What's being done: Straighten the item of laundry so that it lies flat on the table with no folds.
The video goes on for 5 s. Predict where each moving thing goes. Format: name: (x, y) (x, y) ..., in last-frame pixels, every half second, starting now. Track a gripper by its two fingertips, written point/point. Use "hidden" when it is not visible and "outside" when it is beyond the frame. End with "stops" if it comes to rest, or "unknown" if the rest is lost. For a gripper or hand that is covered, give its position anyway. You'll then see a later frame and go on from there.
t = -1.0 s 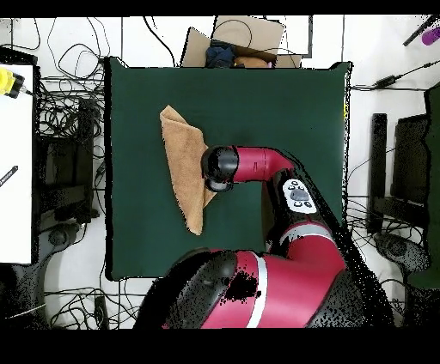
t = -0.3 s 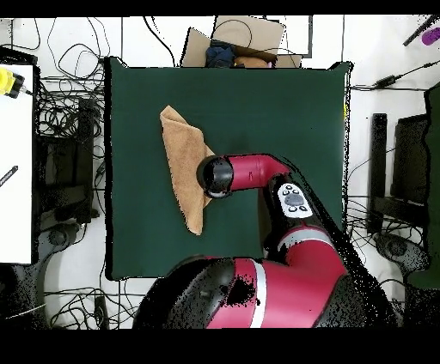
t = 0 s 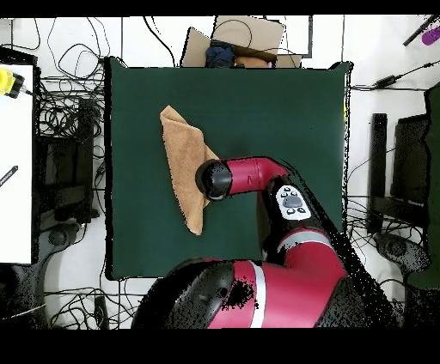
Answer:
tan towel: (193, 168) (193, 168) (194, 167) (202, 160) (206, 154) (206, 156) (203, 158) (205, 152) (206, 148) (201, 157) (195, 174)
gripper: (220, 177)/(220, 176) (220, 176)/(220, 176) (220, 176)/(220, 176) (225, 164)/(225, 164) (233, 138)/(233, 138) (223, 158)/(224, 158) (211, 175)/(211, 175) (217, 143)/(217, 143) (221, 139)/(221, 139) (207, 170)/(207, 170) (190, 195)/(190, 195)

